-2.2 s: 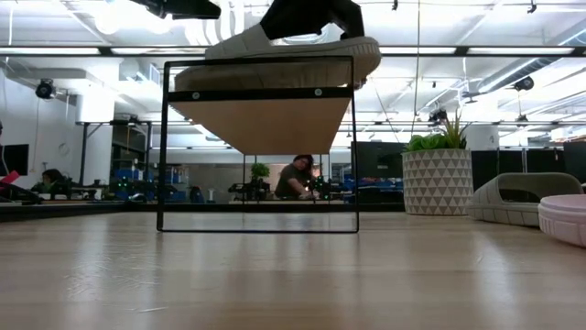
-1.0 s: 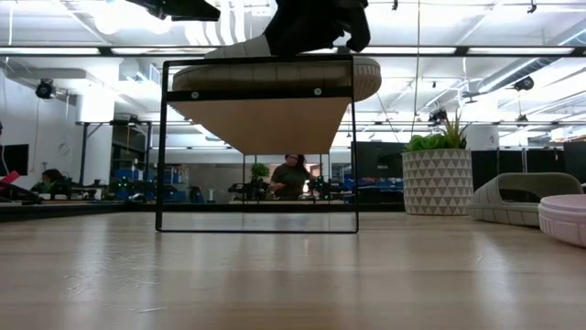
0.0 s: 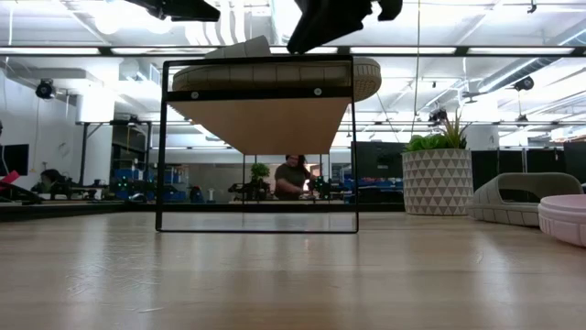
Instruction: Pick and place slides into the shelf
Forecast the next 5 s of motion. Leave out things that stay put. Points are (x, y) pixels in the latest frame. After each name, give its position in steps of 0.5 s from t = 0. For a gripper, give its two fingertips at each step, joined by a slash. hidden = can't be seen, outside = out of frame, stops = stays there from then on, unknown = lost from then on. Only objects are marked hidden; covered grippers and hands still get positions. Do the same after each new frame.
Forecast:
robot's left gripper: (213, 18)/(215, 15) (213, 18)/(215, 15) (213, 18)/(215, 16) (213, 19)/(215, 16) (213, 19)/(216, 16) (213, 18)/(216, 15) (213, 19)/(216, 16) (221, 26)/(223, 25) (222, 25)/(225, 23) (224, 28)/(227, 26) (225, 30)/(227, 28)
robot's right gripper: (298, 49)/(291, 49) (288, 56)/(288, 56) (291, 66)/(291, 66) (284, 55)/(284, 55) outside outside (484, 43)/(484, 43) (505, 100)/(504, 100) (521, 132)/(506, 125) (529, 148)/(512, 137) (525, 179)/(514, 165)

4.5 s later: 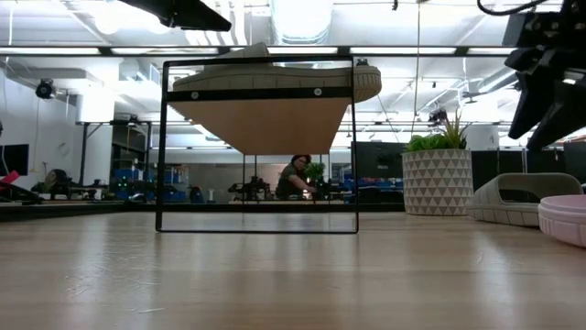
beige slide sandal: (537, 203) (536, 203) (535, 203) (527, 182) (517, 157) (506, 126) (493, 88) (483, 50) (442, 16) (411, 9) (385, 8)
pink slide sandal: (577, 220) (577, 220) (577, 220) (572, 222) (567, 224) stops
robot's right gripper: (529, 148)/(512, 137) (525, 179)/(514, 165) (514, 182)/(510, 174) (512, 191)/(512, 191) (480, 160)/(480, 160) (454, 111)/(454, 111) (448, 71)/(448, 71) (435, 33)/(435, 33) outside outside outside

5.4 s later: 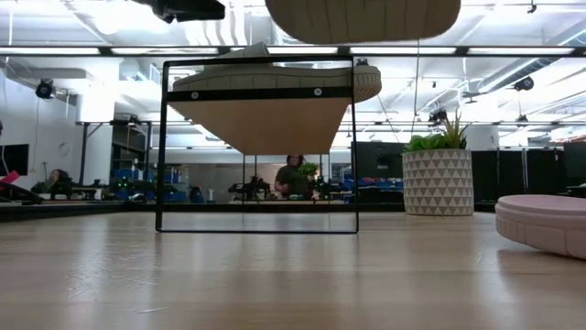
beige slide sandal: (363, 7) (340, 34) (316, 60) (293, 86) (293, 90) (292, 93) (290, 96) stops
robot's left gripper: (219, 15)/(220, 9) (210, 14)/(210, 7) (199, 15)/(198, 8) (194, 8)/(193, 1) (191, 17)/(191, 11) (191, 16)/(190, 10) (192, 18)/(192, 12) (194, 20)/(193, 15) (194, 21)/(194, 15) (195, 21)/(194, 16) (195, 25)/(194, 20)
robot's right gripper: outside (311, 22)/(311, 22) (289, 45)/(289, 45) (287, 71)/(287, 71) (287, 71)/(287, 71) (283, 69)/(283, 69) (285, 71)/(280, 68) (293, 69)/(280, 62) (284, 76)/(274, 69) (274, 89)/(268, 84) (274, 88)/(273, 88)

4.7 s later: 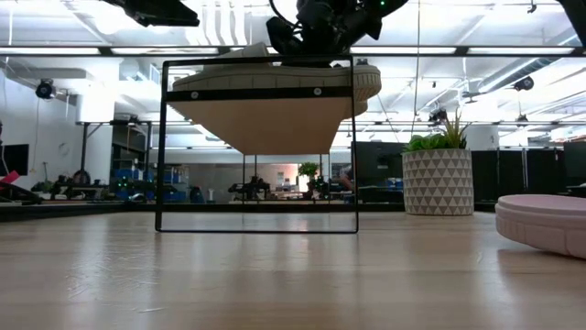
robot's left gripper: (195, 22)/(194, 17) (195, 25)/(194, 20) (196, 26)/(195, 21) (196, 26)/(195, 22) (197, 26)/(196, 23) (197, 26)/(196, 23) (197, 26)/(196, 23) (196, 27)/(196, 24) (204, 24)/(205, 18) (209, 33)/(210, 27) (212, 38)/(214, 33)
robot's right gripper: (272, 88)/(271, 87) (276, 86)/(276, 86) (274, 78)/(274, 78) (271, 72)/(271, 72) (270, 79)/(266, 75) (277, 87)/(263, 76) (286, 94)/(272, 84) (301, 43)/(288, 36) outside outside outside

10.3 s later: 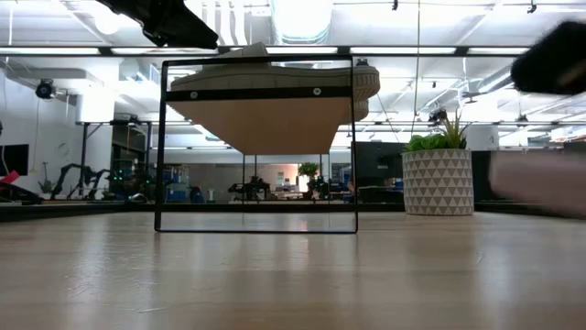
pink slide sandal: (559, 183) (529, 1) hidden hidden hidden hidden hidden hidden hidden hidden hidden
robot's left gripper: (213, 44)/(214, 37) (213, 43)/(215, 36) outside outside outside outside outside outside outside outside outside

